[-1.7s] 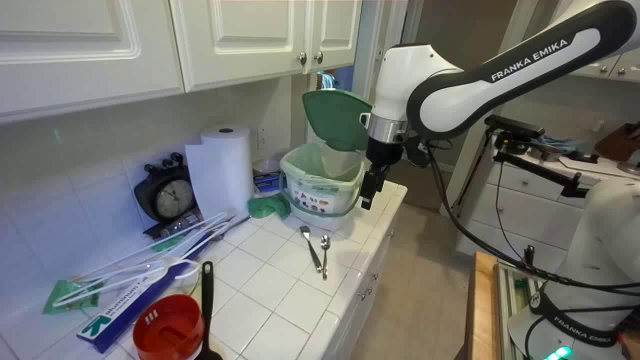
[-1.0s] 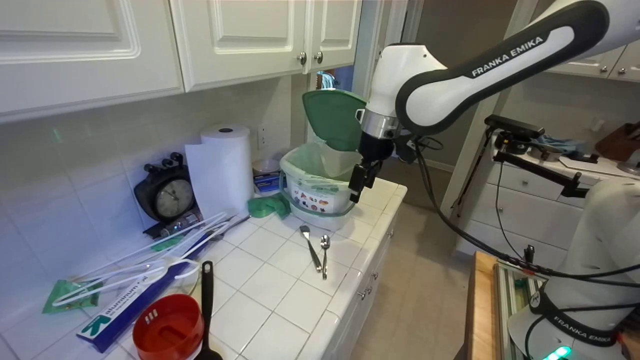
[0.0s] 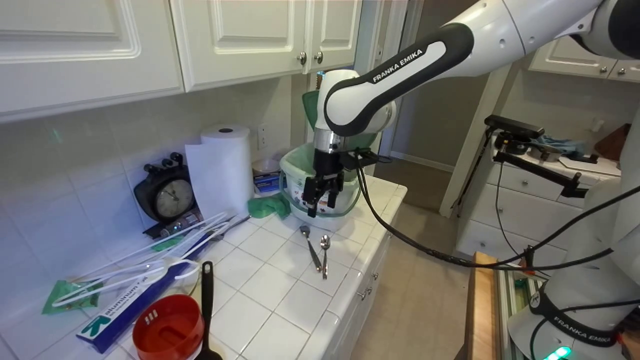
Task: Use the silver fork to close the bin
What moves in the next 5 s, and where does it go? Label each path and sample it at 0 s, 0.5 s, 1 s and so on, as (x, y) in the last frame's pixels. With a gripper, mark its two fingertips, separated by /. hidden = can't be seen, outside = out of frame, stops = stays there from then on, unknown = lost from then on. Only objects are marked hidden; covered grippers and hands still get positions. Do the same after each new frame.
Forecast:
gripper: (331, 207)/(313, 215) (328, 209)/(310, 218) (323, 203)/(304, 211) (322, 211)/(302, 219) (322, 225)/(301, 235) (320, 231)/(301, 242) (317, 232)/(298, 244) (312, 230)/(293, 242) (308, 233)/(287, 243) stops

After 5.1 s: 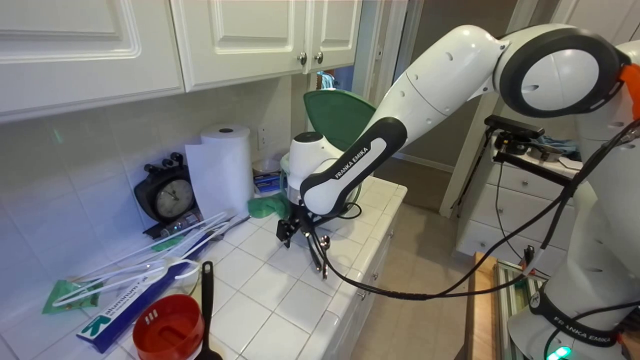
silver fork: (311, 248) (311, 248) (311, 248) (311, 248) (311, 248) (311, 248) (305, 247) (299, 245) (290, 240) (287, 237) (293, 232)
gripper: (311, 234)/(288, 245) (312, 236)/(288, 246) (317, 231)/(293, 242) (319, 233)/(295, 243) (313, 236)/(299, 242) (307, 238)/(305, 239) (305, 237)/(303, 238) (294, 235)/(292, 236) (285, 231)/(283, 232) (276, 231)/(274, 232) (282, 224)/(279, 225)

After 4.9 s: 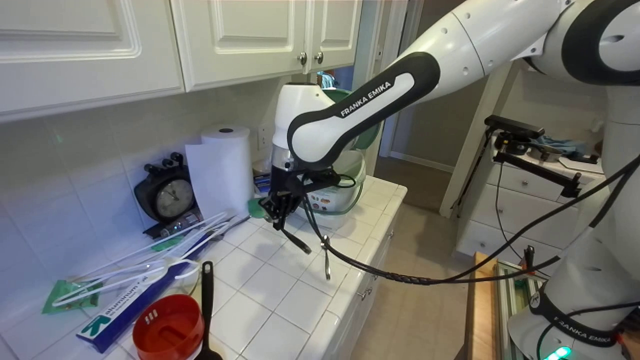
silver fork: (289, 235) (304, 222) (318, 209) (345, 200) (368, 194) (380, 185) (384, 173) (389, 160) (395, 145) (389, 137) (380, 123)
gripper: (280, 227)/(277, 228) (288, 216)/(285, 217) (308, 200)/(305, 201) (334, 191)/(331, 191) (356, 183)/(353, 184) (365, 182)/(363, 183) (366, 179)/(364, 179) (379, 151)/(376, 151) (388, 138)/(386, 137) (383, 131)/(381, 131) (374, 114)/(371, 114)

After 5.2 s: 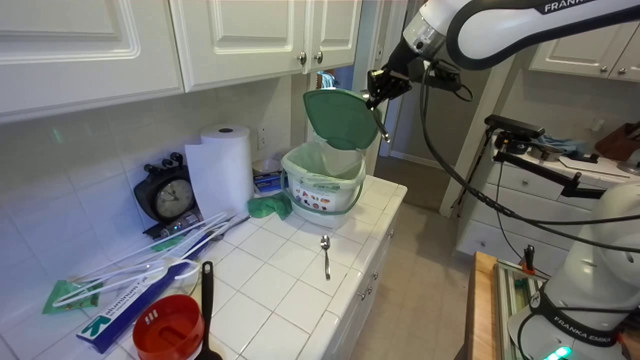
silver fork: (377, 116) (376, 111) (374, 107) (375, 106) (375, 103) (376, 102) (378, 102) (381, 102) (384, 105) (385, 109) (383, 114)
green bin lid: (341, 120) (341, 120) (341, 120) (341, 120) (341, 120) (341, 120) (341, 120) (341, 120) (341, 120) (339, 121) (329, 147)
gripper: (371, 107)/(368, 107) (371, 99)/(368, 98) (372, 103)/(370, 101) (373, 103)/(371, 101) (374, 101)/(372, 99) (374, 101)/(372, 99) (376, 103)/(374, 101) (377, 105)/(376, 102) (382, 107)/(380, 105) (382, 113)/(380, 111) (378, 118)/(377, 116)

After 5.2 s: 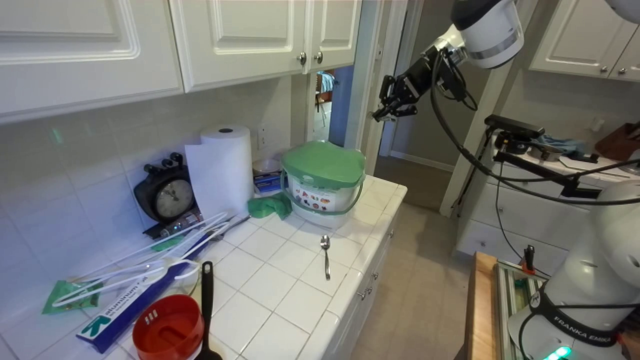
silver fork: (381, 117) (372, 137) (366, 159) (356, 174) (351, 191) (347, 203) (341, 213) (334, 222) (324, 228) (316, 233) (311, 239)
gripper: (377, 121)/(375, 119) (368, 140)/(365, 138) (360, 157)/(358, 156) (349, 172)/(347, 171) (342, 186)/(340, 187) (338, 198)/(336, 198) (332, 206)/(330, 207) (324, 216)/(322, 217) (314, 222)/(312, 224) (307, 228)/(305, 229) (305, 232)/(303, 234)

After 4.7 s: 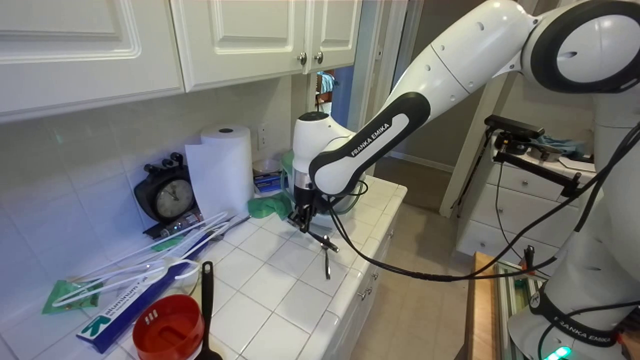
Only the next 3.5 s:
silver fork: (313, 235) (311, 241) (308, 246) (308, 251) stops
gripper: (305, 229)/(304, 231) (304, 234)/(303, 236) (301, 240)/(300, 242) (301, 245)/(299, 247) (301, 244)/(296, 249) (300, 234)/(286, 248) (291, 225)/(269, 240) (294, 201)/(269, 214)

